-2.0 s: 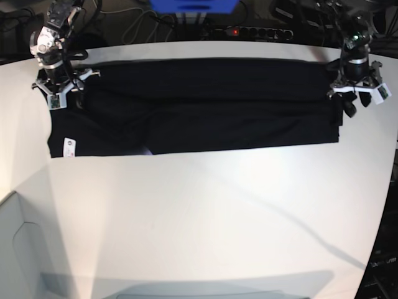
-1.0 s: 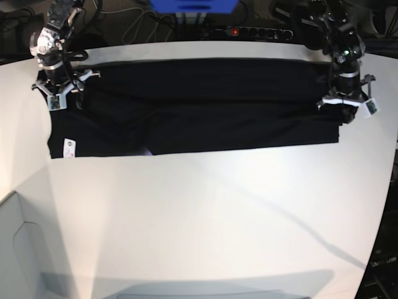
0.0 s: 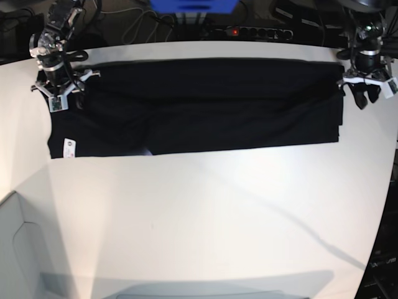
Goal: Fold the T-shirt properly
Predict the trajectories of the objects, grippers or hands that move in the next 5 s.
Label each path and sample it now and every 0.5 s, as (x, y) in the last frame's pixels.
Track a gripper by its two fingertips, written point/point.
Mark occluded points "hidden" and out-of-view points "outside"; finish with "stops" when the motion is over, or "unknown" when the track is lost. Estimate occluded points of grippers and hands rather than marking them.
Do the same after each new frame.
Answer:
robot's left gripper: (368, 103)/(358, 108) (315, 120)/(304, 122) (336, 90)/(324, 91) (350, 119)/(338, 121) (260, 115)/(247, 112) (275, 86)/(263, 81) (339, 107)/(326, 107) (356, 97)/(343, 107) (343, 102)/(328, 111) (345, 97)/(331, 106) (338, 100)/(337, 101)

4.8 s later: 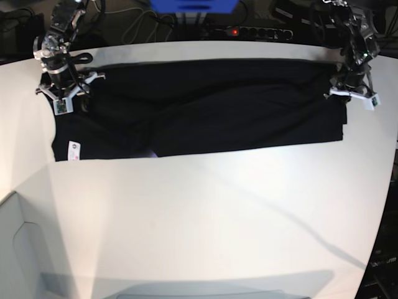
black T-shirt with sun print: (195, 107) (180, 108) (166, 109) (159, 110) (155, 110) (153, 111) (153, 111) (153, 111) (153, 111) (154, 111) (156, 113)
robot's left gripper: (340, 99)/(337, 101) (336, 112)/(335, 113) (247, 110)/(245, 109) (186, 120)/(184, 119) (165, 114)/(163, 113) (165, 119)/(163, 118) (190, 128)/(172, 118) (157, 100)/(145, 89) (165, 123)/(152, 113) (275, 143)/(261, 143) (273, 125)/(260, 127)
robot's right gripper: (88, 109)/(75, 111) (87, 109)/(75, 111) (87, 109)/(75, 111) (87, 109)/(75, 112) (88, 109)/(75, 112) (88, 111)/(75, 113) (82, 126)/(66, 130) (82, 128)/(65, 131) (58, 130)/(40, 131) (75, 126)/(55, 127) (79, 129)/(61, 129)

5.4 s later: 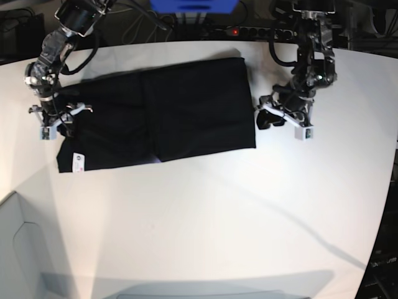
black T-shirt with sun print: (158, 114) (161, 116) (180, 115) (195, 114) (200, 113) (208, 111) (216, 110) (221, 109) stops
robot's left gripper: (274, 125)/(261, 127) (264, 131)/(252, 134) (242, 138)/(230, 139) (244, 138)/(231, 140) (312, 122)/(300, 127) (330, 111)/(319, 117) (328, 112)/(317, 118) (355, 107)/(345, 114) (365, 106)/(355, 114) (366, 112)/(356, 119) (363, 109)/(353, 117)
robot's right gripper: (75, 129)/(69, 129) (70, 135)/(67, 135) (157, 138)/(154, 140) (227, 114)/(225, 116) (225, 115)/(223, 117) (249, 111)/(247, 114) (265, 81)/(257, 99) (239, 108)/(224, 130) (239, 80)/(227, 101) (256, 57)/(249, 81) (207, 117)/(192, 138)

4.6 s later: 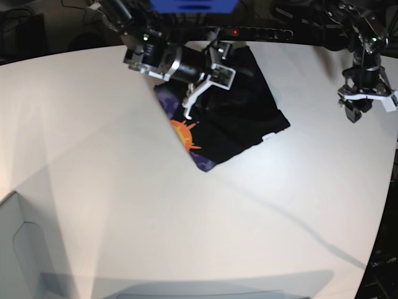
black T-shirt with sun print: (221, 108) (221, 108) (221, 108) (221, 108) (221, 108) (215, 110) (210, 111) (214, 113) (215, 119) (196, 124) (159, 116)
robot's left gripper: (363, 111)/(353, 119) (363, 109)/(353, 117) (364, 106)/(353, 115) (361, 98)/(346, 110) (302, 95)/(287, 106) (267, 95)/(256, 104) (248, 110)/(245, 112) (253, 119)/(250, 120) (255, 121)/(252, 122) (230, 147)/(226, 146) (154, 153)/(152, 149)
robot's right gripper: (248, 71)/(240, 96) (201, 121)/(185, 142) (241, 77)/(238, 82) (224, 88)/(222, 93) (192, 110)/(188, 115) (188, 112)/(185, 116) (193, 89)/(190, 93) (210, 65)/(207, 69) (181, 101)/(178, 105) (116, 137)/(111, 140) (59, 133)/(54, 134)

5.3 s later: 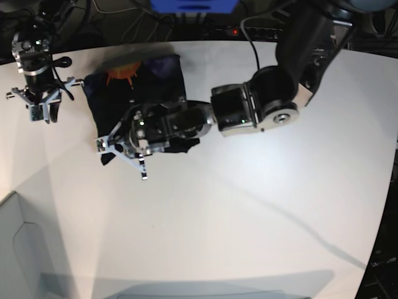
black T-shirt with sun print: (139, 108) (140, 115) (140, 115) (146, 116) (153, 116) (152, 116) stops
robot's left gripper: (134, 145)/(133, 141) (129, 176)/(130, 151) (204, 235)/(184, 216) (309, 141)/(286, 139) (329, 117)/(305, 118) (326, 92)/(302, 92) (322, 77)/(299, 76) (319, 56)/(296, 55) (314, 42)/(291, 41) (305, 2)/(292, 1) outside
robot's right gripper: (56, 121)/(51, 121) (56, 116)/(52, 116) (67, 115)/(63, 115) (98, 93)/(93, 94) (90, 104)/(86, 106) (136, 86)/(132, 88) (126, 84)/(122, 86) (125, 87)/(120, 89) (114, 97)/(109, 99) (59, 83)/(54, 84) (45, 22)/(44, 22)

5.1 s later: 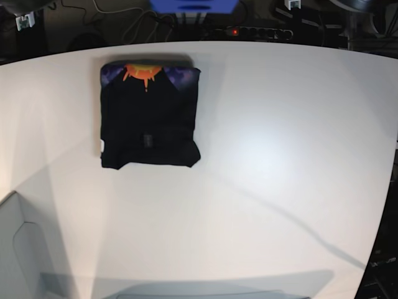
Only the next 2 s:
robot's left gripper: outside outside outside (256, 16)/(256, 16) (250, 18)/(250, 18)
robot's right gripper: (42, 12)/(41, 12) outside (114, 4)/(113, 4) (116, 15)/(115, 15) (122, 14)/(121, 14)

